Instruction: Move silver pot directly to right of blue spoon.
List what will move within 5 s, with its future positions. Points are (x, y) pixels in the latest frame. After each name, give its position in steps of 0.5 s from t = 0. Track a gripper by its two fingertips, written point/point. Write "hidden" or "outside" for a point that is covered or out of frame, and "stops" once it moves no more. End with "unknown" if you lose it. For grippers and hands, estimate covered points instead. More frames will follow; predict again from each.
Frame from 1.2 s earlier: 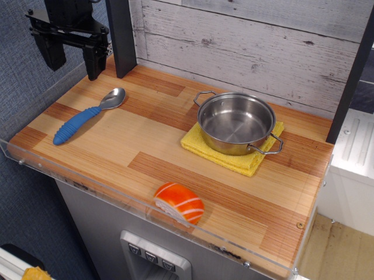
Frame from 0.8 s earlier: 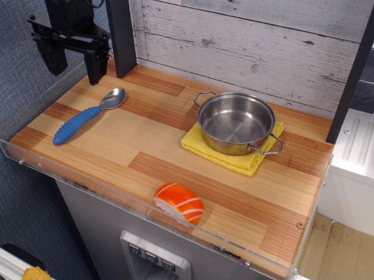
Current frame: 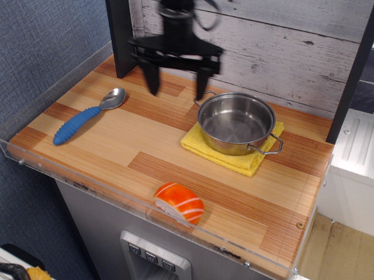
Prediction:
silver pot: (237, 123) (237, 123) (237, 123) (238, 123) (243, 123) (244, 114) (231, 93) (191, 91) (157, 90) (144, 94) (136, 96)
blue-handled spoon: (88, 116) (88, 116) (88, 116) (88, 116) (88, 116) (88, 116) (88, 116) (88, 116) (88, 116) (84, 114) (81, 113)
black robot gripper: (154, 95)/(199, 100) (187, 114)/(231, 115) (187, 124)/(230, 124) (192, 132)/(221, 132) (201, 132)/(214, 130) (203, 122)/(214, 119) (190, 105)/(201, 101) (153, 102)/(163, 99) (122, 99)/(131, 96) (108, 105)/(118, 101) (98, 101)/(114, 99)

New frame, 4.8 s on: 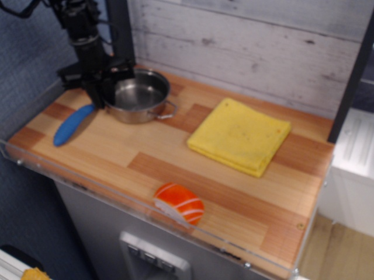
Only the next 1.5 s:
black robot gripper: (99, 108)/(110, 104) (96, 92)/(120, 93) (92, 76)/(129, 82) (90, 78)/(133, 89)

